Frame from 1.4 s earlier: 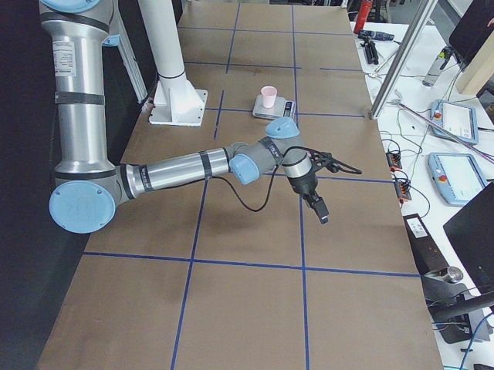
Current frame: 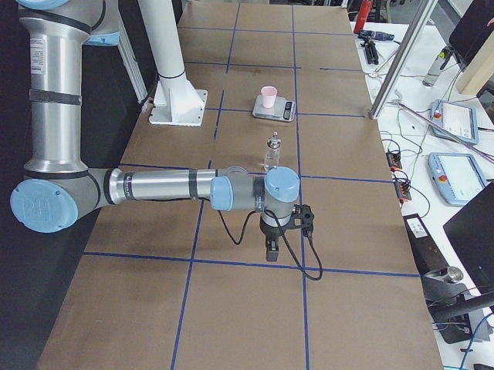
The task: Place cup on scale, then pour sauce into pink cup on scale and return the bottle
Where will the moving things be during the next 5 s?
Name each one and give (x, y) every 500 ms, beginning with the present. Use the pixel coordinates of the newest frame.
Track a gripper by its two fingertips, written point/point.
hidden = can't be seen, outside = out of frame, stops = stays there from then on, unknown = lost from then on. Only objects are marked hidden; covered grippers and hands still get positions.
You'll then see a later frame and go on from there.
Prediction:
robot's right gripper: (269, 232)/(270, 257) (267, 236)/(268, 261) (265, 239)/(266, 265) stops

